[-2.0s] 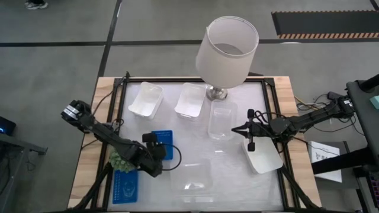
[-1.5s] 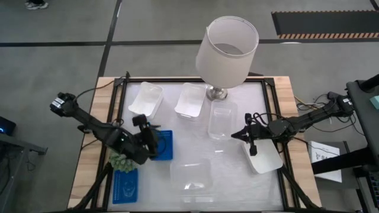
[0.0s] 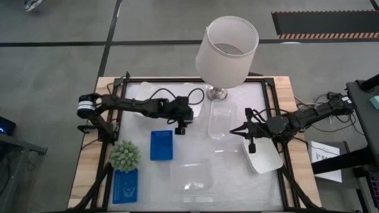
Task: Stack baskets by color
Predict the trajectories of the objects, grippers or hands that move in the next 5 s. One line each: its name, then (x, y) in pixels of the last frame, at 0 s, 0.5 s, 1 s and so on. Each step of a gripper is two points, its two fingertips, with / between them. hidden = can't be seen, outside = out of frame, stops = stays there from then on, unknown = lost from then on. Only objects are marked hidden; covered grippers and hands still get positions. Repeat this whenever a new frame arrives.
white plastic basket: (191, 101) (191, 101) (191, 101) (185, 99) (175, 95) (154, 89) (146, 91) (145, 95) (146, 99) stops
robot's left gripper: (194, 114)/(193, 120) (198, 111)/(198, 117) (198, 114)/(198, 115) (197, 114)/(197, 114) (179, 113)/(179, 113) (155, 111)/(155, 111) (148, 111)/(148, 111) (148, 114)/(148, 114) (149, 114)/(149, 114) (150, 110)/(150, 114) (155, 107)/(156, 111)

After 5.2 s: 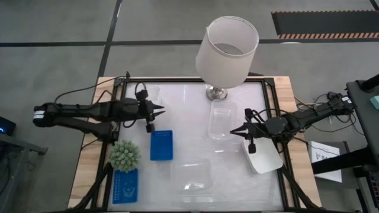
clear plastic container: (191, 176) (191, 176) (191, 176) (191, 176) (191, 176) (191, 176) (191, 175) (194, 169) (207, 148) (213, 132) (219, 117)
robot's left gripper: (164, 106)/(164, 109) (173, 114)/(174, 117) (176, 117)/(176, 120) (176, 117)/(176, 120) (175, 117)/(176, 120) (175, 118)/(175, 121) (175, 118)/(175, 121) (175, 118)/(175, 121) (175, 128)/(175, 131) (175, 136)/(175, 139) (176, 136)/(176, 139)
robot's right gripper: (230, 132)/(230, 132) (225, 140)/(225, 140) (223, 142)/(223, 141) (214, 158)/(213, 152) (203, 181)/(202, 175) (198, 193)/(197, 187) (196, 190)/(196, 188) (202, 186)/(201, 186) (221, 157)/(221, 157) (230, 134)/(230, 134) (231, 124)/(231, 124)

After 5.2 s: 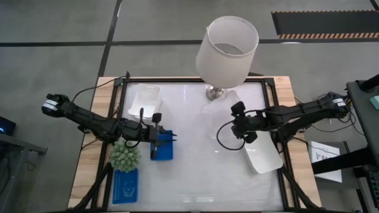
robot's left gripper: (176, 136)/(176, 139) (176, 135)/(176, 138) (176, 136)/(176, 139) (176, 137)/(176, 140) (184, 140)/(183, 143) (186, 140)/(186, 143) (186, 139)/(186, 142) (188, 138)/(187, 141) (193, 134)/(193, 137) (202, 133)/(201, 136) (210, 122)/(207, 130)
robot's right gripper: (232, 122)/(232, 122) (231, 121)/(231, 120) (232, 121)/(231, 116) (233, 123)/(233, 118) (232, 133)/(232, 132) (225, 143)/(225, 143) (231, 139)/(231, 139) (232, 139)/(232, 139) (241, 142)/(241, 142) (246, 140)/(246, 140) (249, 137)/(249, 137)

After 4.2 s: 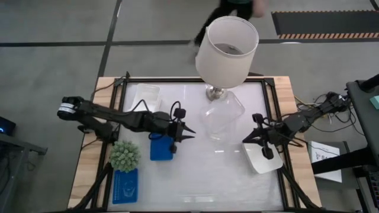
robot's left gripper: (196, 132)/(195, 135) (207, 130)/(205, 135) (208, 117)/(205, 124) (207, 118)/(205, 122) (208, 120)/(207, 121) (215, 124)/(215, 125) (222, 125)/(222, 125) (220, 124)/(220, 124) (219, 125)/(219, 125) (219, 123)/(219, 126) (217, 124)/(217, 130)
robot's right gripper: (243, 142)/(243, 142) (248, 138)/(248, 138) stops

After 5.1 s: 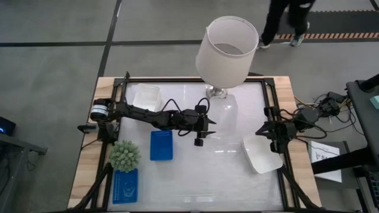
robot's left gripper: (217, 124)/(216, 131) (210, 125)/(210, 132) (214, 127)/(214, 134) (217, 128)/(217, 132) (217, 130)/(217, 130) (216, 130)/(216, 130) (217, 128)/(217, 132) (206, 140)/(205, 146) (186, 143)/(185, 150) (170, 158)/(172, 164) (147, 185)/(151, 189)
robot's right gripper: (250, 137)/(250, 137) (244, 127)/(244, 127) (239, 131)/(239, 131) (238, 131)/(238, 131) (238, 131)/(238, 131) (238, 131)/(238, 131) (238, 131)/(238, 131) (238, 131)/(238, 131) (234, 132)/(234, 132) (223, 139)/(223, 139) (222, 140)/(222, 140)

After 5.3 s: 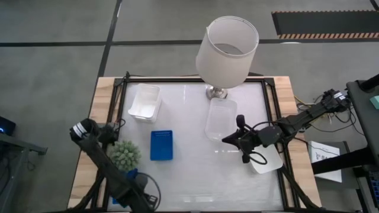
blue plastic basket: (126, 186) (126, 186) (128, 186) (137, 190) (160, 176) (167, 156) (156, 144) stops
robot's left gripper: (135, 203)/(141, 205) (132, 200)/(138, 202) (135, 201)/(136, 202) outside (156, 205)/(156, 205) (165, 169)/(165, 169) (155, 163)/(156, 164) (155, 161)/(157, 163) (153, 162)/(154, 165) (147, 162)/(146, 165) (145, 158)/(142, 166)

